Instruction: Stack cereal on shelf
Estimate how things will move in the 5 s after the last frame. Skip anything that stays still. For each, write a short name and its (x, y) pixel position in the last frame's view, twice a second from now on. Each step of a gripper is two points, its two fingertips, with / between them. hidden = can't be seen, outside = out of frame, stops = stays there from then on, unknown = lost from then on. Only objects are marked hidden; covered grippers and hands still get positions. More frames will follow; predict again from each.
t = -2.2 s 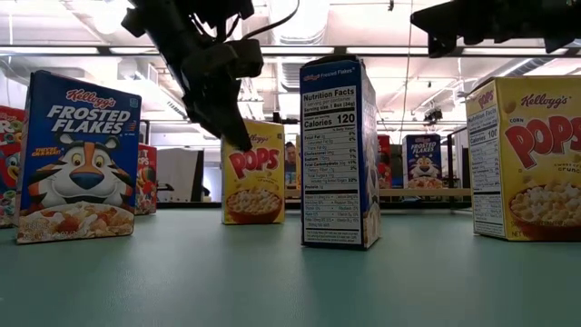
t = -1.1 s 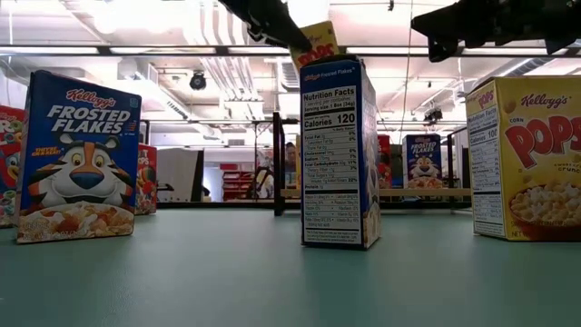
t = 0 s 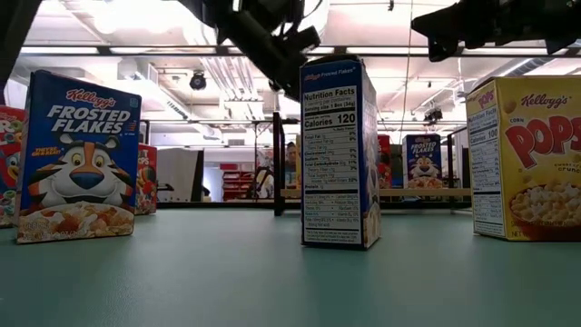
robot's left gripper: (320, 109)/(322, 109) (319, 131)/(322, 132) (319, 131)/(321, 132) (316, 131)/(320, 134) (313, 109)/(317, 110) (297, 61)/(298, 56) (258, 42)/(259, 32) (237, 47)/(236, 38) stops
robot's right gripper: (413, 22)/(412, 22) (413, 23)/(413, 23) (413, 23)/(413, 23) (413, 23)/(413, 23) (412, 24)/(412, 24) (391, 49)/(391, 49) (347, 65)/(347, 65) (318, 69)/(318, 69) (318, 79)/(318, 80) (328, 82)/(332, 87) (314, 115)/(320, 117)

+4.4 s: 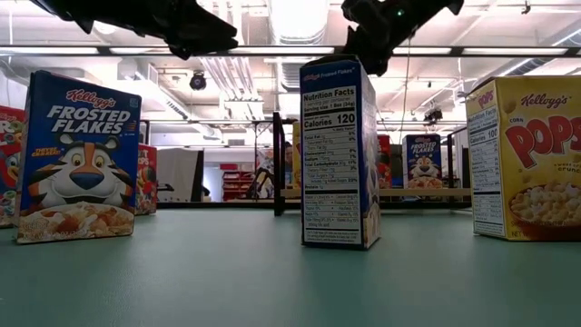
robot's right gripper: (327, 79)/(330, 83) (321, 105)/(327, 110) (311, 127)/(315, 128) (312, 133)/(314, 134) (313, 132)/(314, 132) (314, 132)/(315, 132) (314, 137)/(314, 138) (314, 137)/(314, 138) (311, 131)/(312, 132) (308, 98)/(310, 102) (303, 61)/(300, 73)

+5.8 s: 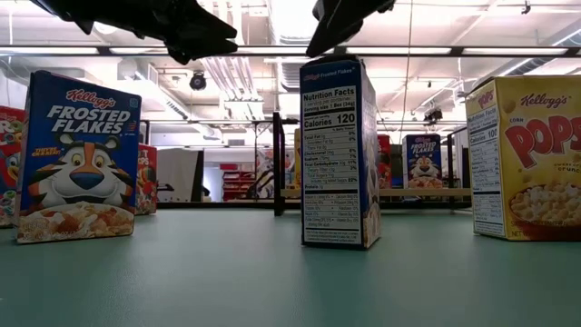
blue Frosted Flakes box: (340, 152) (340, 152) (341, 152) (343, 153) (346, 153) (348, 153) (353, 152) (353, 153) (351, 153) (360, 137) (371, 117)
robot's right gripper: (329, 33)/(309, 56) (359, 47)/(313, 69) (366, 88)/(312, 100) (376, 109)/(318, 123) (368, 109)/(324, 121) (346, 68)/(318, 83) (332, 61)/(313, 85) (359, 47)/(326, 87) (376, 105)/(345, 129) (373, 103)/(352, 121) (362, 54)/(347, 71)

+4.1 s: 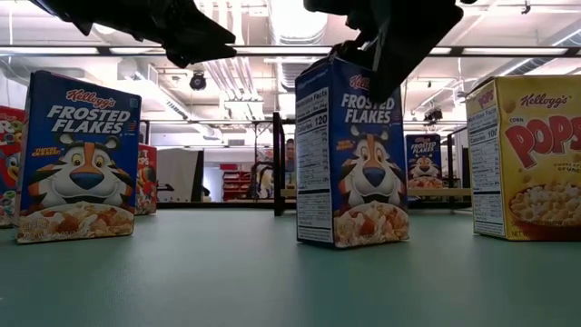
blue Frosted Flakes box: (350, 153) (362, 133) (374, 113) (393, 107) (416, 137) (428, 156) (427, 157) (427, 157) (427, 157) (431, 158) (433, 158)
robot's right gripper: (374, 104)/(346, 126) (373, 98)/(351, 117) (371, 60)/(359, 73) (401, 87)/(397, 89) (434, 133)/(436, 130) (432, 138)/(433, 135) (431, 136)/(433, 133) (410, 106)/(415, 107) (442, 131)/(443, 131) (449, 132)/(449, 132) (450, 130)/(450, 130)

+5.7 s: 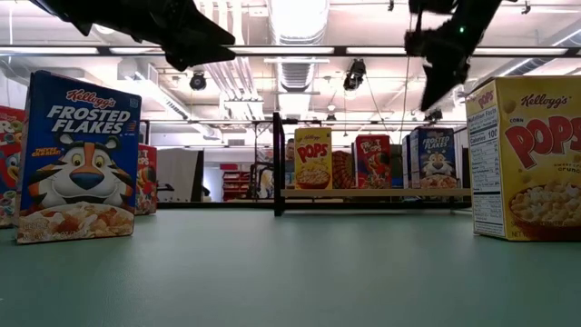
robot's left gripper: (234, 56)/(233, 43) (225, 77)/(227, 61) (142, 112)/(158, 116) (129, 130)/(145, 134) (127, 142)/(143, 146) (126, 150)/(142, 155) (137, 143)/(155, 147) (132, 137)/(147, 142) (131, 138)/(145, 141) (129, 142)/(142, 143) (129, 156)/(143, 158)
robot's right gripper: (422, 111)/(422, 111) (387, 77)/(387, 77) (381, 64)/(381, 64) (382, 69)/(382, 69) (385, 76)/(385, 76) stops

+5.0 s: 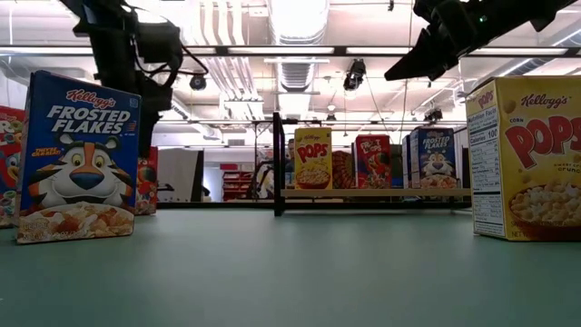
red Froot Loops box: (135, 178) (137, 178) (141, 170) (169, 130) (212, 70) (293, 52) (337, 56) (359, 96) (366, 137) (368, 135) (345, 153)
robot's left gripper: (129, 156)/(143, 158) (128, 161)/(139, 163) (130, 160)/(140, 161) (161, 115)/(169, 112) (204, 58)/(208, 50) (280, 38)/(285, 32) (325, 41)/(331, 38) (348, 77)/(357, 77) (356, 117)/(365, 119) (357, 116)/(367, 118) (361, 124)/(372, 126)
robot's right gripper: (385, 76)/(385, 76) (385, 77)/(385, 77) (386, 78)/(386, 78) (391, 67)/(391, 67) (413, 36)/(413, 36) outside outside stops

